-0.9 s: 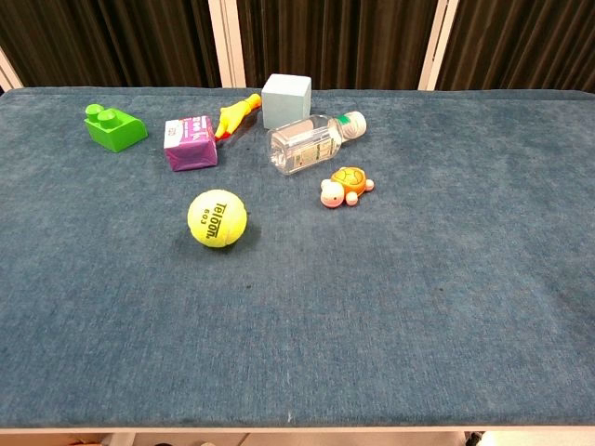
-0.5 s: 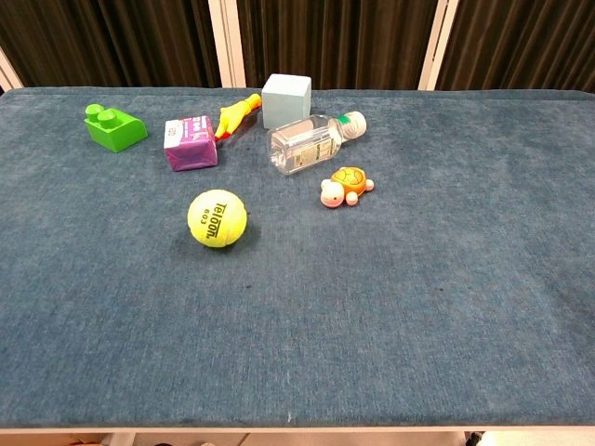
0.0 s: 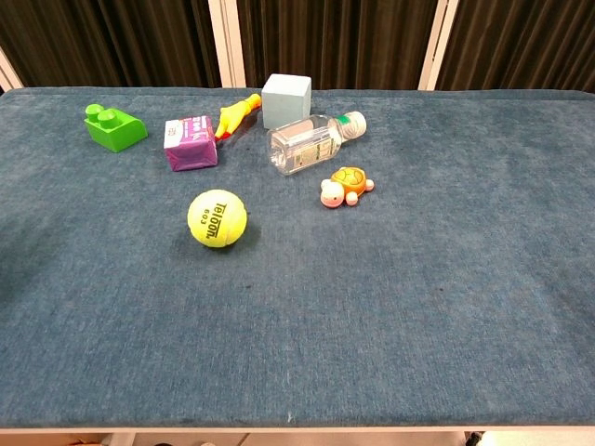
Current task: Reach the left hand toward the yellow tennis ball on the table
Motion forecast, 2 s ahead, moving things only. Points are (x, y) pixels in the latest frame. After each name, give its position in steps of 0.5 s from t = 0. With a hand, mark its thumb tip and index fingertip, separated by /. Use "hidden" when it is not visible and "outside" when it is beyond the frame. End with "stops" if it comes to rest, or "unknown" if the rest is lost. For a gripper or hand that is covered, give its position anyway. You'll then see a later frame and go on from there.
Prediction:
yellow tennis ball: (218, 218) (218, 218) (218, 218) (218, 218) (202, 198)
left robot hand: outside (84, 239)/(131, 136) (152, 256)/(205, 161) (207, 266)/(260, 178) (201, 234)/(234, 177)

